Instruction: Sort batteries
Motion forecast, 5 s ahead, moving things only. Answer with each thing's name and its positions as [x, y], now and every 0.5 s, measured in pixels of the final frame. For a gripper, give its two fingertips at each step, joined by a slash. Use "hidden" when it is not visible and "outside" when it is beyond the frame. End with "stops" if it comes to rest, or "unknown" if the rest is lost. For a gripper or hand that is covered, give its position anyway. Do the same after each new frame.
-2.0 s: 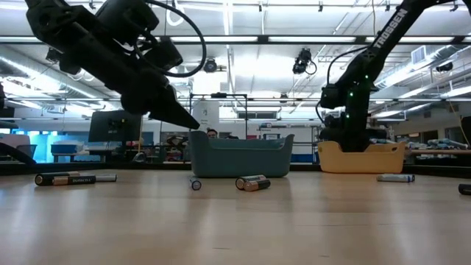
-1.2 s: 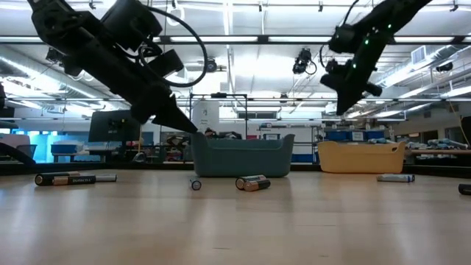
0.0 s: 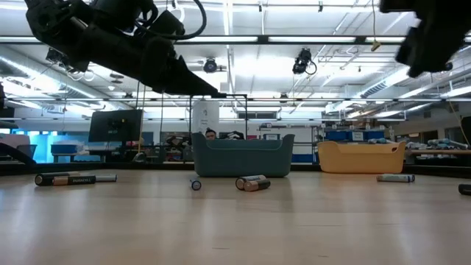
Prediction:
black and copper battery: hidden hidden hidden hidden hidden hidden hidden hidden [290, 59] [259, 26] hidden
robot's left gripper: [217, 92]/[217, 92] [217, 91]/[217, 91] [217, 91]/[217, 91] [217, 92]/[217, 92] [217, 92]/[217, 92] [217, 91]/[217, 91] [220, 80]/[220, 80] [223, 65]/[223, 65] [225, 38]/[224, 36] [226, 24]/[221, 14] outside
robot's right gripper: [424, 68]/[416, 79] outside outside outside outside outside outside outside [343, 91]/[340, 92] [255, 27]/[255, 28] [241, 11]/[241, 13]

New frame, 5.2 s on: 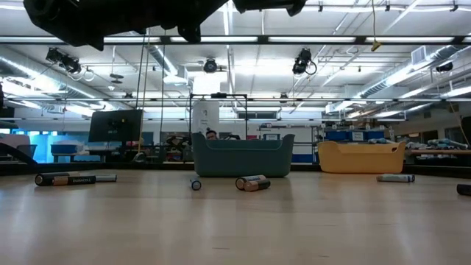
robot's left gripper: outside outside outside outside outside outside [144, 34]/[141, 32] outside outside outside outside
robot's right gripper: [239, 6]/[239, 8] [237, 3]/[238, 5] [239, 8]/[240, 10] [238, 2]/[239, 3] outside [253, 12]/[254, 14] [263, 64]/[263, 65] [264, 87]/[264, 87] stops

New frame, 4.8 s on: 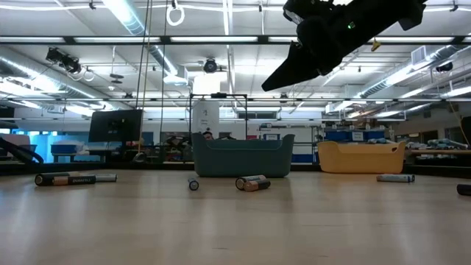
robot's left gripper: outside outside outside outside outside outside outside outside outside outside [5, 34]/[5, 34]

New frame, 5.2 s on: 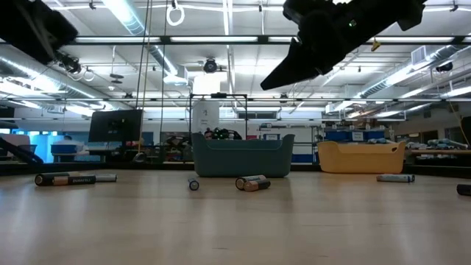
robot's left gripper: [53, 63]/[53, 63] [147, 74]/[147, 74] [176, 76]/[176, 76] [186, 66]/[186, 66] [191, 66]/[191, 66] [191, 54]/[191, 54] [180, 72]/[180, 72] [159, 86]/[159, 86] [176, 101]/[176, 101] [177, 136]/[177, 136] [184, 157]/[182, 157]
robot's right gripper: [264, 88]/[264, 88] [280, 113]/[280, 113] [278, 115]/[278, 115] [262, 112]/[262, 112] [262, 115]/[262, 115] [249, 89]/[249, 89] [244, 66]/[244, 66] [254, 75]/[254, 75] [275, 96]/[275, 96] [287, 116]/[287, 116] [289, 128]/[289, 128]

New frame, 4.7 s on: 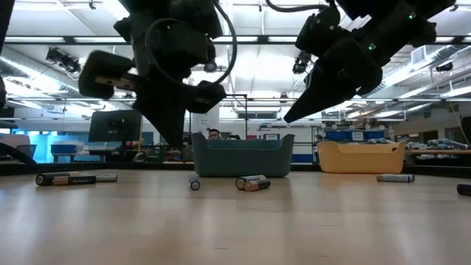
silver battery: [194, 184] [194, 184] [193, 184] [193, 184] [195, 184] [198, 183] [204, 183] [221, 182] [229, 181] [212, 178] [198, 175]
black and copper battery: [250, 182] [250, 182] [250, 182] [250, 182] [250, 182] [250, 182] [250, 182] [262, 182] [296, 181] [335, 180] [373, 179]
black and copper battery: [258, 185] [258, 185] [258, 185] [258, 185] [258, 185] [258, 185] [258, 185] [282, 186] [346, 185] [414, 182] [469, 179]
robot's left gripper: [177, 146]/[177, 146] [190, 166]/[181, 166] [200, 175]/[181, 177] [190, 187]/[179, 188] [182, 188]/[178, 188] [180, 199]/[178, 199] [192, 195]/[190, 194] [205, 188]/[203, 187] [210, 180]/[210, 180] [196, 164]/[196, 164] [184, 168]/[184, 168]
robot's right gripper: [288, 121]/[287, 121] [290, 131]/[290, 131] [290, 134]/[290, 134] [290, 134]/[290, 134] [291, 135]/[291, 134] [273, 113]/[273, 114] [264, 112]/[262, 118] [268, 117]/[264, 123] [274, 128]/[271, 132] [275, 143]/[273, 144] [273, 142]/[272, 143]

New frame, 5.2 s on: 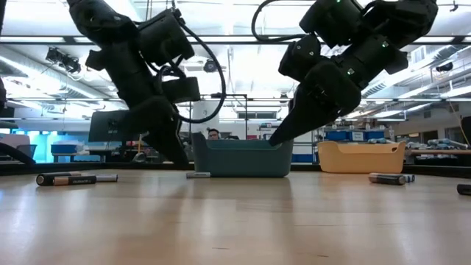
silver battery: [198, 175] [198, 175] [200, 175] [199, 177] [211, 173] [224, 160] [229, 153] [233, 148] [245, 136] [294, 111] [331, 121]
black and copper battery: [387, 179] [409, 178] [425, 178] [437, 177] [450, 177] [458, 177] [463, 176] stops
robot's left gripper: [187, 166]/[186, 168] [195, 167]/[195, 170] [195, 186]/[194, 188] [191, 189]/[190, 190] [212, 173]/[211, 173] [225, 159]/[224, 159] [234, 149]/[233, 148] [233, 149]/[233, 148] [242, 140]/[240, 138] [247, 105]/[246, 103] [247, 132]/[247, 132]
robot's right gripper: [272, 142]/[271, 143] [273, 143]/[271, 144] [273, 144]/[272, 144] [272, 141]/[271, 143] [251, 136]/[251, 140] [241, 147]/[242, 149] [242, 147]/[242, 149] [241, 147]/[241, 148] [249, 129]/[248, 130] [298, 98]/[298, 98] [337, 116]/[339, 115]

